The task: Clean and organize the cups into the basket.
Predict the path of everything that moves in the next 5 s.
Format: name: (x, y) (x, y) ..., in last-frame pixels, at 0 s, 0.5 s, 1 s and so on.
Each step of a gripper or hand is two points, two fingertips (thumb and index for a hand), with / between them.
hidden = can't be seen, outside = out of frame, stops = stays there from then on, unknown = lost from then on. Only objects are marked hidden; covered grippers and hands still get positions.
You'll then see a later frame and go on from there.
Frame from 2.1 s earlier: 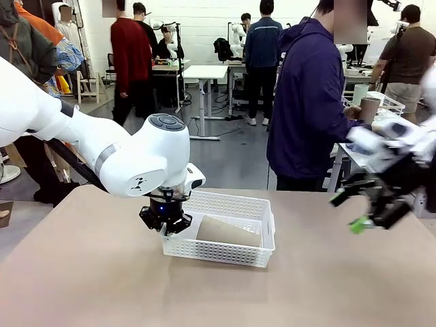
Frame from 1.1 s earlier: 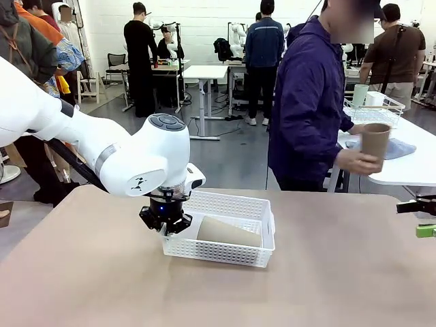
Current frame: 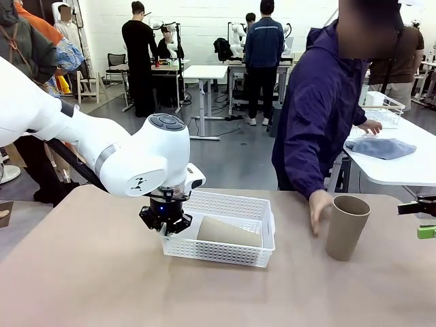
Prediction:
brown cup: (347, 227) (347, 227) (347, 227) (347, 227) (347, 227) (347, 227) (347, 227) (347, 227) (344, 227) (349, 214) (367, 183)
mint green cup: (360, 96) (360, 96) (360, 96) (360, 95) (360, 97) (358, 103) (356, 110) (360, 98) (361, 93) (364, 96) (367, 99)
blue cloth: (381, 148) (382, 148) (382, 149) (380, 149) (377, 148) (374, 148) (370, 148) (374, 116) (378, 111) (380, 114) (383, 108)
hand on the left: (332, 208)/(316, 234) (375, 144)/(378, 150) (381, 146)/(387, 151) (383, 138)/(388, 143) (379, 131)/(382, 136) (368, 137)/(370, 142) (357, 143)/(358, 148) (372, 114)/(380, 113) (377, 107)/(388, 104) (378, 107)/(388, 108) (381, 102)/(390, 107)
hand on the right: (367, 132)/(377, 134) outside outside outside (357, 83)/(366, 82) outside outside (354, 90)/(360, 87) (353, 89)/(359, 87) outside outside
robot's right gripper: (399, 211)/(418, 232) (399, 211)/(418, 232) (398, 212)/(417, 233) (379, 227)/(392, 247) (373, 230)/(384, 249) (363, 231)/(371, 253) (350, 227)/(357, 246) (338, 228)/(346, 248) (327, 235)/(332, 247) (327, 234)/(331, 244) (353, 180)/(364, 194)

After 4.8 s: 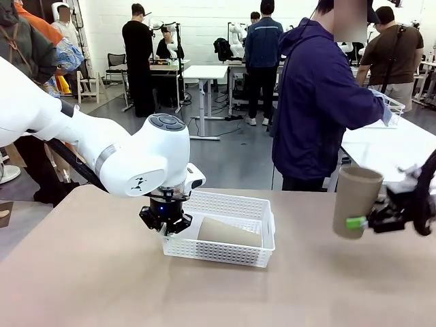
brown cup: (356, 202) (384, 156) (384, 156) (321, 157) (262, 166) (246, 175) (244, 181) (242, 184) (239, 194) (236, 206) (234, 216)
blue cloth: (381, 110) (386, 105) (386, 104) (379, 110) (379, 113) (378, 113) (372, 114) (372, 113) hidden hidden hidden
robot's right gripper: (338, 208)/(347, 222) (361, 170)/(373, 182) (361, 170)/(373, 182) (309, 166)/(312, 175) (269, 183)/(268, 190) (251, 187)/(250, 195) (250, 191)/(250, 200) (248, 195)/(248, 204) (243, 204)/(242, 214) (244, 212)/(242, 223) (242, 211)/(241, 223)

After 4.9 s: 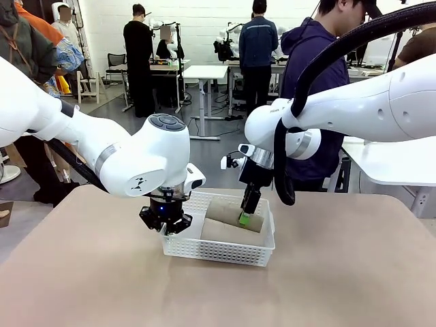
mint green cup: hidden hidden hidden hidden (380, 101) (380, 96) (381, 97) (381, 95) (372, 89) (370, 127) (352, 188)
blue cloth: hidden hidden hidden (384, 111) (381, 114) (378, 112) (379, 112) (379, 116) (380, 131) (380, 139) (380, 140)
hand on the left: outside outside outside (376, 107)/(389, 107) (375, 107)/(387, 107) (373, 104)/(385, 104) (372, 102)/(385, 103) (374, 106)/(386, 109) (381, 127)/(390, 133) (368, 132)/(376, 137) (339, 185)/(346, 202)
hand on the right: outside outside outside (353, 100)/(360, 99) (359, 98)/(367, 94) (368, 91)/(377, 83) outside outside (362, 88)/(367, 80) (367, 111)/(374, 106) (380, 125)/(393, 125)
robot's right gripper: (243, 212)/(242, 223) (244, 203)/(243, 215) (293, 186)/(297, 201) (369, 198)/(385, 218) (382, 202)/(398, 220) stops

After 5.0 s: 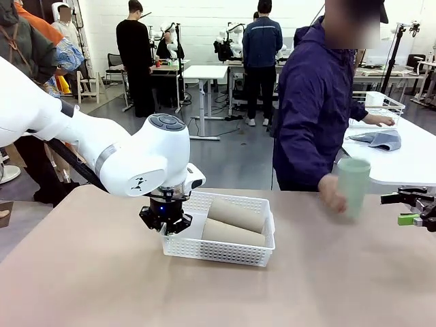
mint green cup: (352, 188) (343, 221) (343, 221) (343, 221) (343, 221) (343, 221) (343, 221) (341, 221) (339, 220) (339, 220) (364, 182)
blue cloth: (380, 140) (380, 140) (380, 140) (378, 140) (369, 140) (372, 143) (385, 148) (387, 149) (380, 148) stops
hand on the left: (339, 185)/(346, 202) (328, 217)/(330, 236) (367, 167)/(372, 178) (377, 145)/(382, 151) (379, 139)/(382, 146) (383, 137)/(385, 145) (383, 140)/(383, 147) (393, 145)/(395, 151) (408, 154)/(416, 156) (382, 141)/(388, 142) outside
hand on the right: (380, 125)/(393, 125) (382, 129)/(397, 123) (365, 130)/(374, 128) outside outside outside (352, 119)/(356, 117) outside outside outside outside
robot's right gripper: (382, 201)/(398, 220) (382, 201)/(398, 220) (382, 201)/(398, 220) (378, 214)/(390, 233) (364, 223)/(371, 242) (347, 219)/(354, 237) (339, 221)/(347, 238) (332, 221)/(340, 239) (324, 223)/(331, 237) (323, 224)/(328, 235) (339, 200)/(350, 210)

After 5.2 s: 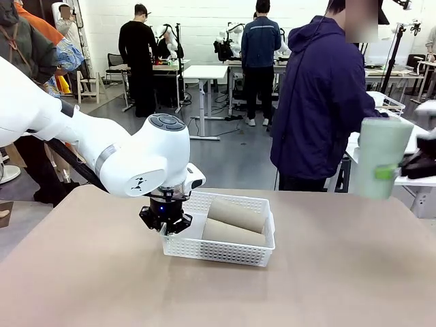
mint green cup: (380, 157) (394, 138) (337, 137) (279, 136) (256, 163) (244, 175) (241, 190) (240, 201) (242, 206) (242, 212) (241, 213)
robot's right gripper: (360, 167)/(374, 174) (371, 148)/(385, 154) (358, 145)/(371, 154) (282, 149)/(287, 156) (256, 175)/(261, 179) (246, 187)/(251, 193) (243, 200)/(248, 207) (243, 212)/(248, 218) stops

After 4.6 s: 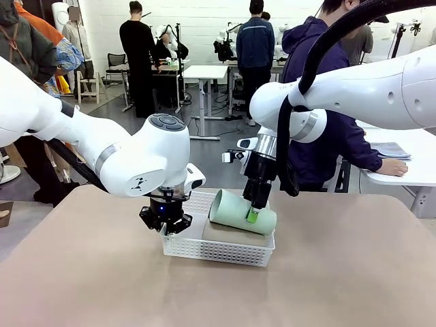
robot's right gripper: (244, 215)/(250, 222) (244, 209)/(250, 217) (272, 150)/(281, 157) (340, 165)/(356, 180) (387, 181)/(398, 197) (389, 191)/(398, 203) (391, 188)/(399, 201) (391, 188)/(399, 201) (400, 196)/(412, 203) outside outside

